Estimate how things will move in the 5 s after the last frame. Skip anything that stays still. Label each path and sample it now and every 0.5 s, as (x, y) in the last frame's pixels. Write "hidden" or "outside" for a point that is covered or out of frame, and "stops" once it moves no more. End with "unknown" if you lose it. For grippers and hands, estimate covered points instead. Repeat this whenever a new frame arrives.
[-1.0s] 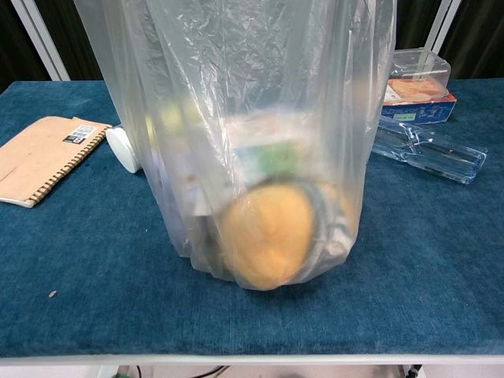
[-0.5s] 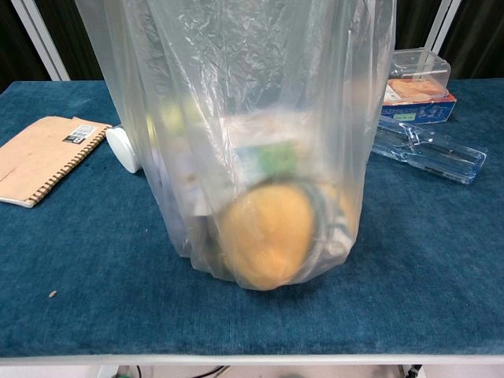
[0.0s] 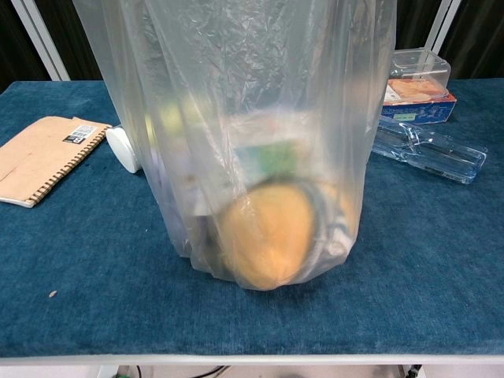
clear plastic bag of items: (246, 134) (243, 133) (239, 133) (237, 135) (238, 135) (237, 133) (233, 131) (232, 131) (232, 129) (210, 95) (236, 39)

